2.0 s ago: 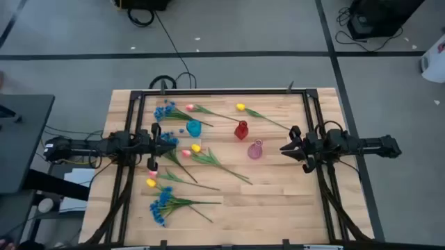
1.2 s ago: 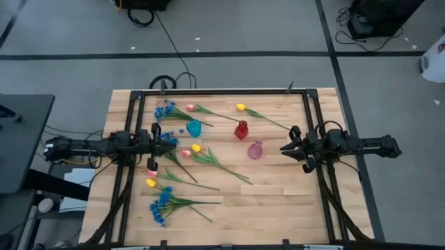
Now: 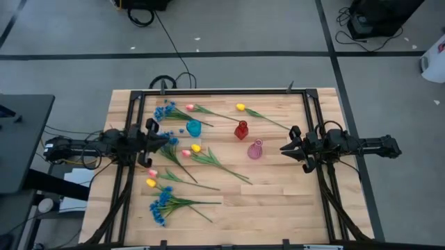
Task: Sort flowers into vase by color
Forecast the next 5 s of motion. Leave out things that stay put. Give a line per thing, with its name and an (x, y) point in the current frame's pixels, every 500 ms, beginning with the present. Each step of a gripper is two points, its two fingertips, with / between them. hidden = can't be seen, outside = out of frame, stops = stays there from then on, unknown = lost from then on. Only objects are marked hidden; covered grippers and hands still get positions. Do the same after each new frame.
robot's left gripper: (169, 139)/(169, 141) (159, 133)/(158, 135) (161, 125)/(161, 126) (177, 127)/(177, 128) (196, 148)/(196, 149) (211, 163)/(211, 165) (224, 163)/(225, 170) (222, 164)/(221, 170) (220, 164)/(219, 168) (219, 165)/(218, 165) (217, 162)/(217, 162)
robot's right gripper: (281, 152)/(280, 149) (283, 139)/(283, 135) (294, 126)/(293, 122) (294, 125)/(294, 122) (288, 129)/(287, 125) (276, 133)/(276, 129) (273, 143)/(273, 135) (270, 150)/(270, 142) stops

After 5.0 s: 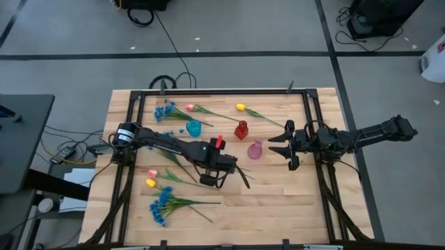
pink tulip: (212, 160) (205, 154) (197, 144) (195, 125) (193, 107) (205, 102) (208, 102) (210, 101) (213, 95) (215, 94) (213, 101)
yellow tulip: (218, 161) (211, 156) stops
robot's left gripper: (217, 162)/(217, 162) (201, 158)/(200, 159) (196, 150)/(196, 150) (198, 128)/(198, 129) (205, 110)/(205, 111) (219, 106)/(219, 107) (222, 105)/(222, 106) (233, 105)/(232, 110) (251, 149)/(250, 155) (237, 130)/(238, 135) (234, 118)/(236, 127)
robot's right gripper: (268, 148)/(268, 140) (268, 148)/(268, 140) (268, 147)/(268, 139) (268, 144)/(268, 137) (257, 138)/(258, 130) (246, 123)/(248, 115) (246, 119)/(248, 114) (249, 114)/(249, 114) (250, 112)/(250, 111) (252, 119)/(253, 118) (249, 124)/(249, 123)

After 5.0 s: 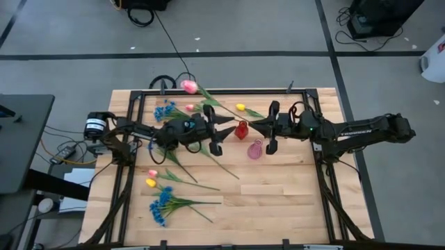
pink tulip: (213, 101) (208, 104) (209, 117) (201, 115) (194, 113) (190, 111) (184, 110) (182, 109) (186, 110) (189, 112) (193, 115)
robot's left gripper: (234, 118)/(236, 127) (235, 111)/(237, 121) (237, 114)/(237, 115) (232, 111)/(232, 112) (210, 112)/(211, 112) (200, 111)/(200, 111) (191, 112)/(191, 112) (189, 111)/(189, 111) (196, 115)/(196, 116) (197, 118)/(198, 119) (199, 121)/(201, 124)
robot's right gripper: (249, 124)/(249, 123) (248, 124)/(248, 123) (248, 125)/(248, 123) (257, 127)/(259, 115) (260, 136)/(261, 122) stops

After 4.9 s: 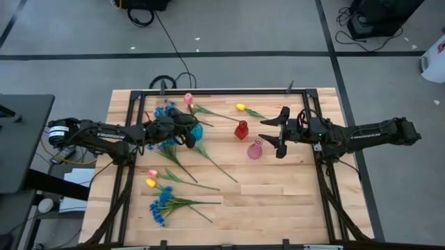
pink tulip: (192, 115) (199, 116) (204, 117) stops
yellow tulip: (207, 156) (207, 156) (207, 156) (207, 156) (207, 156) (207, 157) (213, 159) (219, 154) (219, 153) stops
robot's left gripper: (199, 122)/(199, 123) (198, 120)/(201, 125) (193, 131)/(195, 137) (208, 156)/(208, 162) (211, 156)/(210, 162) (210, 160)/(210, 161) (217, 163)/(217, 163) (225, 156)/(225, 156) stops
robot's right gripper: (259, 135)/(260, 122) (258, 135)/(260, 123) (258, 134)/(260, 121) (256, 134)/(258, 122) (254, 141)/(255, 130) (254, 143)/(255, 131) (254, 144)/(255, 132) (255, 159)/(255, 147) (254, 161)/(254, 151) (256, 159)/(256, 150) (257, 155)/(257, 154)

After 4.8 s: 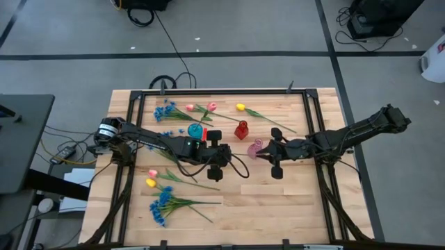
yellow tulip: (218, 151) (216, 149) (213, 148) (210, 144) (206, 133) (205, 136) (205, 138) (206, 140) (215, 138) (233, 133) (241, 130)
robot's left gripper: (226, 153)/(226, 153) (226, 153)/(226, 153) (238, 169)/(238, 174) (234, 172)/(235, 176) (232, 144)/(234, 149) (229, 139)/(230, 144) (229, 138)/(230, 143) (229, 139)/(229, 140) (232, 138)/(232, 138) (250, 137)/(250, 137) (251, 134)/(251, 135)
robot's right gripper: (256, 156)/(256, 153) (257, 156)/(257, 155) (256, 151)/(256, 151) (255, 146)/(255, 145) (255, 142)/(255, 142) (254, 145)/(255, 144) (254, 146)/(254, 145) (254, 149)/(254, 145) (265, 148)/(265, 135) (278, 138)/(279, 126) (280, 139)/(281, 127)

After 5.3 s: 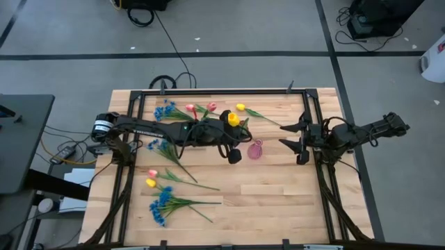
yellow tulip: (242, 128) (245, 128) (246, 128) (250, 127) (258, 125) (261, 123) (264, 126) (265, 133) (266, 135) (264, 140) (264, 144)
robot's left gripper: (251, 135)/(251, 136) (252, 137)/(252, 138) (252, 137)/(252, 137) (256, 138)/(256, 138) (260, 138)/(260, 138) (263, 135)/(263, 136) (266, 140)/(266, 141) (265, 146)/(265, 146) (264, 144)/(265, 149) (258, 140)/(258, 147) (255, 141)/(254, 149)
robot's right gripper: (279, 140)/(280, 128) (279, 140)/(280, 128) (279, 140)/(280, 128) (278, 140)/(279, 128) (277, 140)/(278, 128) (275, 142)/(276, 130) (270, 146)/(272, 135) (270, 147)/(272, 137) (269, 147)/(271, 137) (272, 145)/(274, 134) (272, 144)/(274, 134)

